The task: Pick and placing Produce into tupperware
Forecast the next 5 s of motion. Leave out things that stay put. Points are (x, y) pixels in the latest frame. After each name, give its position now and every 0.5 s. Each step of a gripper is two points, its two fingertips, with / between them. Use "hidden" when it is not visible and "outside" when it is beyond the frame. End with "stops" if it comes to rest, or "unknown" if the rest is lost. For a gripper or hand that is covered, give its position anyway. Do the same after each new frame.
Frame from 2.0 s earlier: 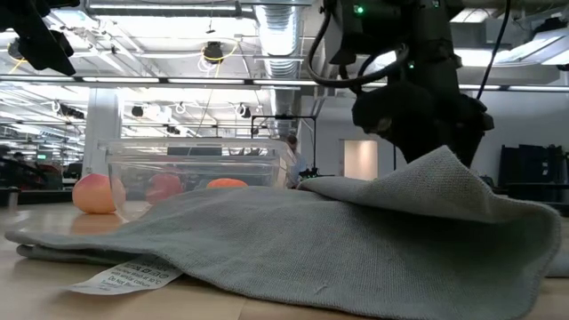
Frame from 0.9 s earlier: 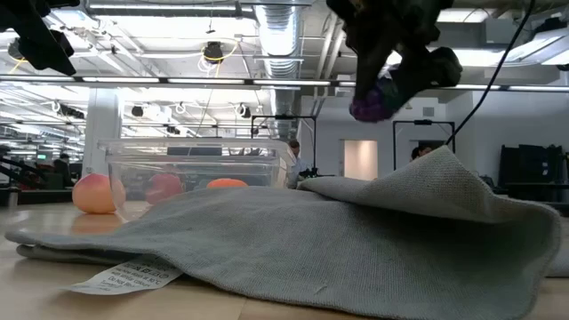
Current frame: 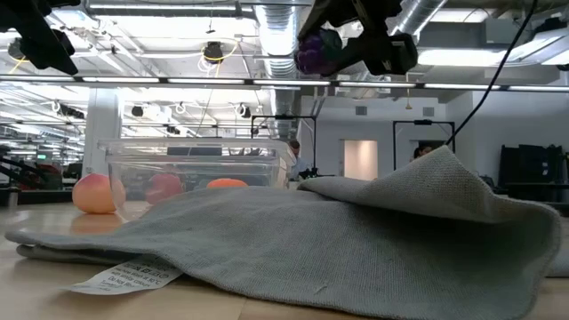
purple grape bunch: (318, 52) (292, 61) (265, 69) (231, 85) (201, 106) (203, 121) (206, 123) (206, 123) (205, 122) (203, 128) (196, 157)
robot's left gripper: (77, 74)/(59, 50) (81, 73)/(64, 51) (81, 73)/(64, 51) (83, 73)/(68, 52) (85, 73)/(70, 52) (88, 73)/(74, 53) stops
robot's right gripper: (302, 40)/(323, 74) (286, 36)/(307, 70) (252, 61)/(275, 95) (214, 67)/(237, 101) (180, 94)/(204, 124) (189, 110)/(214, 136) (189, 111)/(217, 140) (187, 109)/(216, 139) (186, 108)/(215, 138) (184, 106)/(216, 140) (185, 102)/(218, 138)

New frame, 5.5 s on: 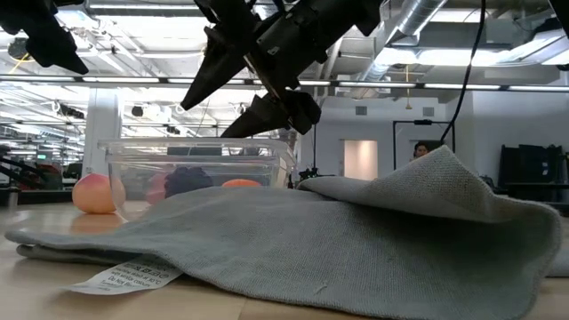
robot's left gripper: (88, 73)/(75, 53) (88, 73)/(75, 53) (96, 66)/(85, 44) (108, 83)/(97, 64) (110, 102)/(106, 85) (119, 143)/(106, 145) (107, 157)/(86, 165) (112, 161)/(84, 169) (116, 167)/(88, 172) (119, 181)/(92, 184) (115, 201)/(86, 209)
robot's right gripper: (188, 106)/(225, 140) (221, 100)/(256, 126) (290, 94)/(322, 112) (377, 84)/(406, 104) (438, 90)/(458, 110) (456, 87)/(471, 108) (457, 87)/(472, 107) (457, 90)/(471, 108) stops

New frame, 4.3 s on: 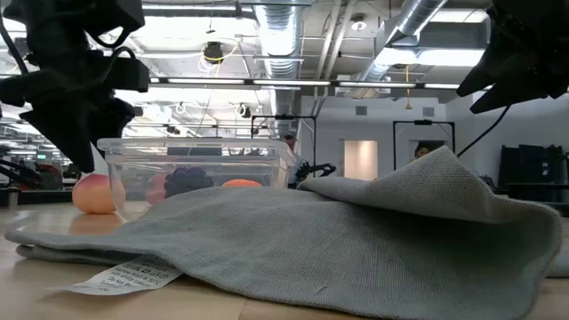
pink-orange peach: (99, 194) (99, 194) (99, 194) (98, 193) (98, 186) (107, 161) (130, 133) (157, 104) (177, 102) (197, 110) (212, 133)
robot's left gripper: (119, 169)/(92, 171) (114, 195)/(85, 202) (113, 203)/(84, 210) (108, 204)/(91, 209) (110, 198)/(93, 201) (115, 176)/(104, 174) (136, 141)/(132, 132) (167, 118)/(164, 104) (190, 121)/(186, 106) (211, 125)/(209, 110) (224, 145)/(213, 141)

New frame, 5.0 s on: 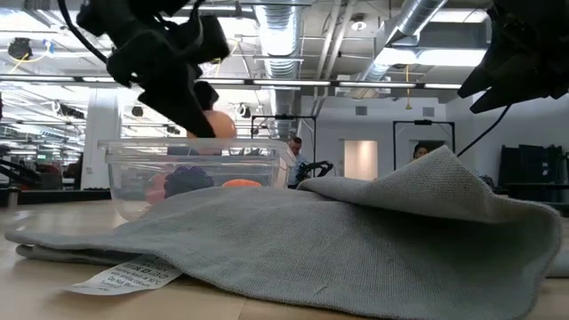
pink-orange peach: (212, 133) (214, 148) (208, 155) (200, 172) (193, 190) stops
robot's left gripper: (224, 145)/(213, 141) (226, 159)/(217, 155) (218, 166)/(209, 163) (217, 167)/(207, 162) (217, 167)/(206, 161) (219, 124)/(213, 103) (199, 69)/(202, 50) (158, 62)/(161, 46) (141, 55)/(144, 37) (138, 58)/(138, 46) (138, 59)/(138, 46)
robot's right gripper: (459, 93)/(472, 109) (460, 94)/(473, 109) (460, 94)/(473, 109) (460, 94)/(473, 109) (459, 94)/(473, 109) (456, 108)/(472, 119) (416, 132)/(443, 144) (379, 153)/(408, 167) (373, 160)/(403, 168) (385, 165)/(418, 172) (380, 175)/(413, 182)

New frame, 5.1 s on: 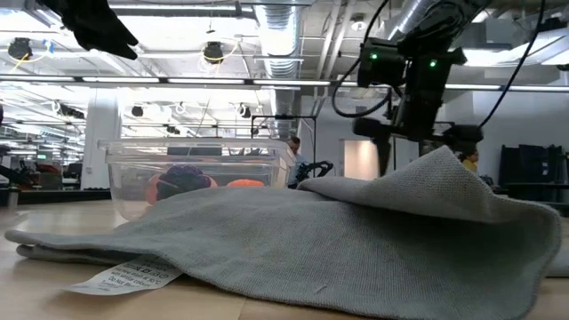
robot's right gripper: (380, 181)/(413, 187) (379, 194)/(413, 200) (379, 194)/(412, 199) (383, 197)/(416, 201) (385, 199)/(418, 203) (383, 198)/(410, 202) (384, 198)/(410, 202) (385, 199)/(412, 203) (398, 195)/(425, 197) (395, 171)/(420, 175) (390, 142)/(413, 148)

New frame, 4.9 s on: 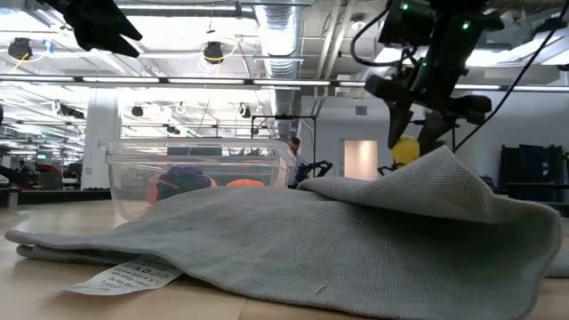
yellow lemon: (405, 149) (392, 132) (379, 114) (365, 97) (347, 72) (327, 71) (300, 81) (284, 91) (268, 100) (259, 104) (253, 105)
robot's left gripper: (140, 57)/(141, 42) (142, 54)/(145, 37) stops
robot's right gripper: (391, 146)/(414, 152) (379, 123)/(401, 133) (366, 111)/(386, 123) (352, 88)/(368, 105) (337, 57)/(348, 78) (314, 59)/(326, 82) (284, 67)/(297, 91) (257, 95)/(274, 113) (254, 94)/(271, 110) (252, 91)/(268, 104) (222, 102)/(240, 113)

